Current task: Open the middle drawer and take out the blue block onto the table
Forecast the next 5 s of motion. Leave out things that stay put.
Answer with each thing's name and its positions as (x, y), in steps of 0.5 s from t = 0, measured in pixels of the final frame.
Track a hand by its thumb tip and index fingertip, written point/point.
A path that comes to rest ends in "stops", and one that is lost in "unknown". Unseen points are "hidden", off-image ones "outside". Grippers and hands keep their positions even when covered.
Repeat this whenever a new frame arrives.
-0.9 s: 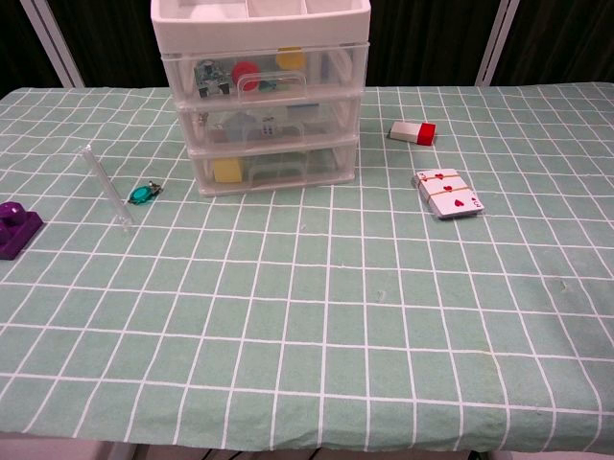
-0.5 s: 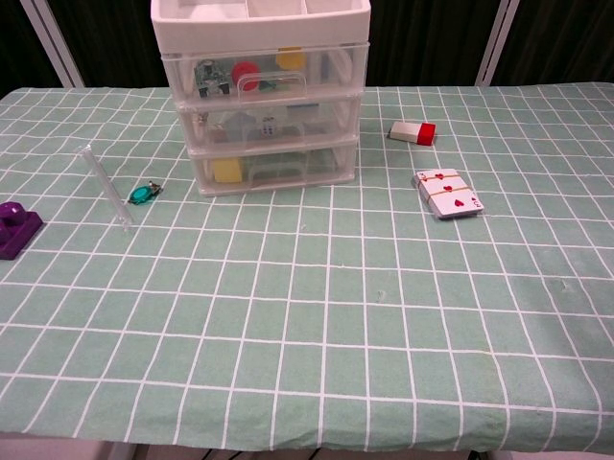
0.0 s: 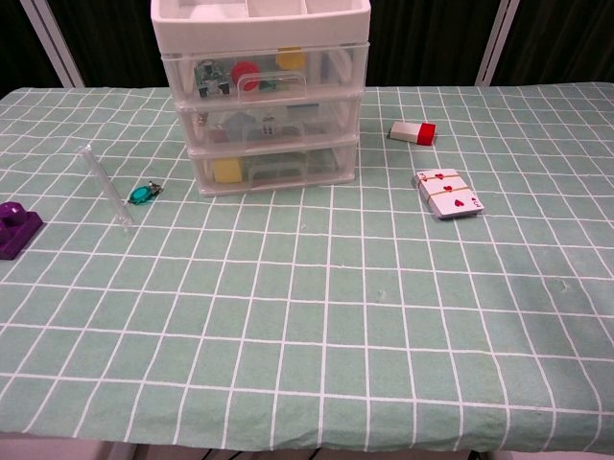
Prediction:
blue and white block: (303, 109) (303, 109) (303, 109) (303, 109) (305, 108) (307, 105) (319, 110) (329, 116) (330, 116) (330, 116) (345, 129)
clear plastic middle drawer: (272, 113) (272, 113) (272, 113) (272, 113) (274, 112) (277, 109) (292, 118) (302, 126) (302, 126) (302, 126) (319, 146)
white three-drawer cabinet: (266, 86) (266, 86) (266, 86) (266, 86) (269, 85) (272, 82) (282, 87) (286, 88) stops
small white die: (269, 126) (269, 126) (269, 126) (269, 126) (271, 125) (275, 122) (297, 133) (310, 143) (310, 143) (310, 143) (330, 159)
right robot hand: outside (492, 170)/(402, 90) (338, 172)/(275, 149) (341, 165)/(286, 140) (343, 162)/(293, 138) (342, 157)/(297, 132) (358, 161)/(315, 138) (379, 159)/(328, 135) (395, 145)/(346, 104) (385, 145)/(343, 113) (416, 153)/(390, 145)

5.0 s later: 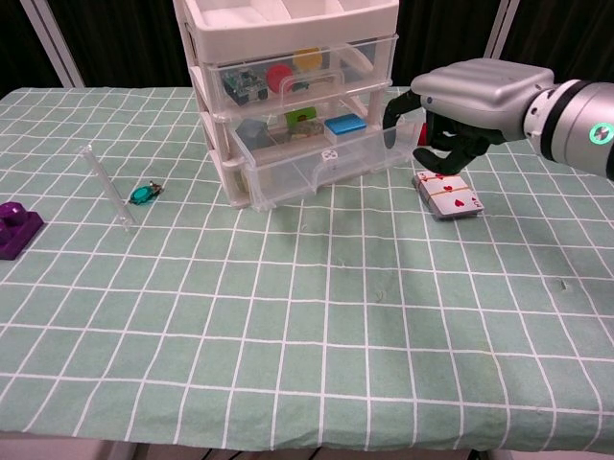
blue and white block: (345, 129) (368, 149) (368, 149) (368, 149) (368, 150) (364, 153) (354, 141) (382, 90) (379, 186) (347, 284) (352, 285)
clear plastic middle drawer: (319, 146) (338, 167) stops
green and white tube: (302, 115) (336, 148) (336, 148) (336, 148) (337, 148) (341, 151) (322, 148) (314, 145) (353, 156) hidden hidden
small white die: (330, 159) (352, 185) (352, 185) (352, 185) (352, 185) (352, 186) (352, 185) (352, 185) hidden (352, 185) (352, 185)
right robot hand: (416, 153)/(390, 145) (453, 165)/(418, 151) (433, 125)/(356, 71) (401, 148)/(338, 124) (394, 156)/(337, 139) (386, 158)/(341, 143) (373, 140)/(341, 128) (404, 90)/(371, 69) (405, 184)/(367, 163) (380, 274)/(324, 245) (413, 255)/(297, 165)

